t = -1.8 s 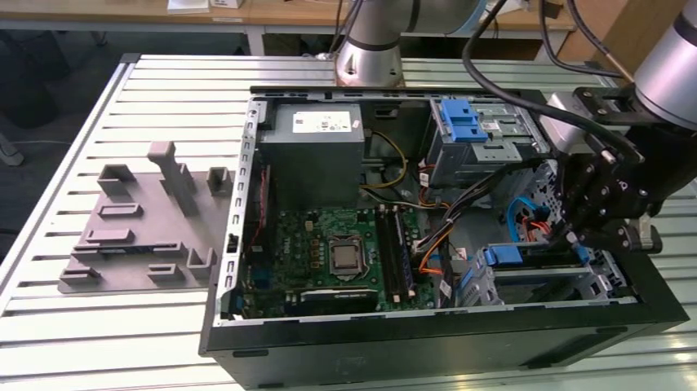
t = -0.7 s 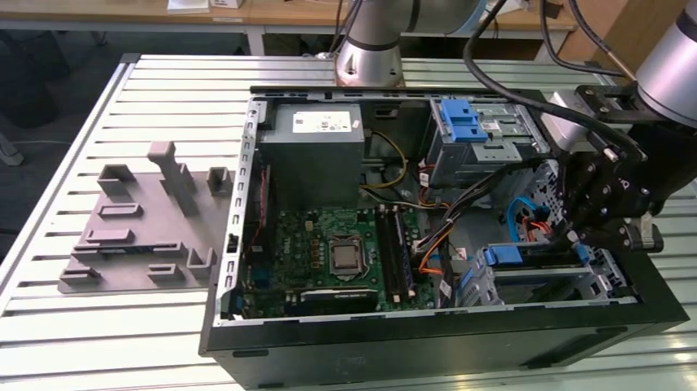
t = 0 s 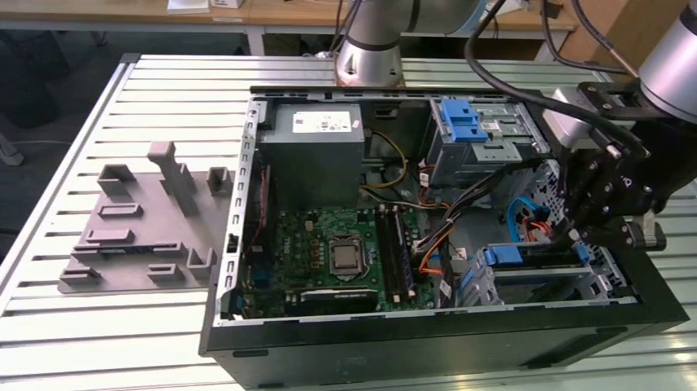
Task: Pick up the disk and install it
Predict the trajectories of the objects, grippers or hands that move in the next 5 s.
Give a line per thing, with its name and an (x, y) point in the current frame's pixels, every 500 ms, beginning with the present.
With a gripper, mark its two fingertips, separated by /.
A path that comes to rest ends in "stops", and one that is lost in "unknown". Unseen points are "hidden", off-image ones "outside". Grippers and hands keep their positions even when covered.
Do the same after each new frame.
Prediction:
gripper: (563, 239)/(563, 239) (564, 238)/(565, 238) (566, 236)/(566, 236) (567, 235)/(567, 235) (569, 233)/(569, 233) (567, 231)/(567, 231) (563, 228)/(563, 228) (557, 224)/(557, 224) (554, 218)/(554, 218) (549, 210)/(549, 210) (546, 205)/(547, 206)

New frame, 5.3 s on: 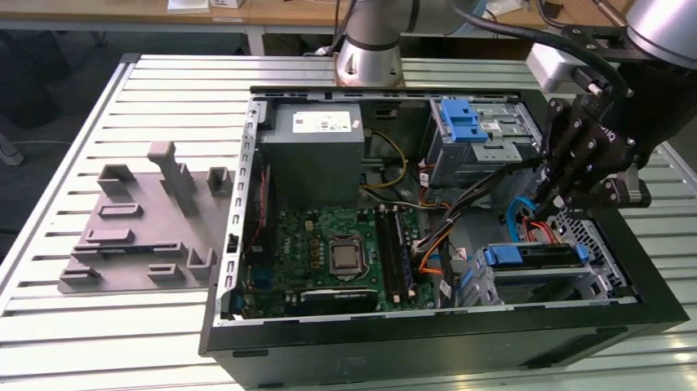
gripper: (544, 203)/(547, 209) (541, 201)/(547, 212) (538, 204)/(543, 215) (538, 208)/(540, 213) (538, 210)/(540, 214) (539, 215)/(541, 220) (538, 220)/(540, 224) (538, 225)/(541, 230) (539, 228)/(541, 233) (538, 233)/(541, 238) (539, 237)/(541, 242)

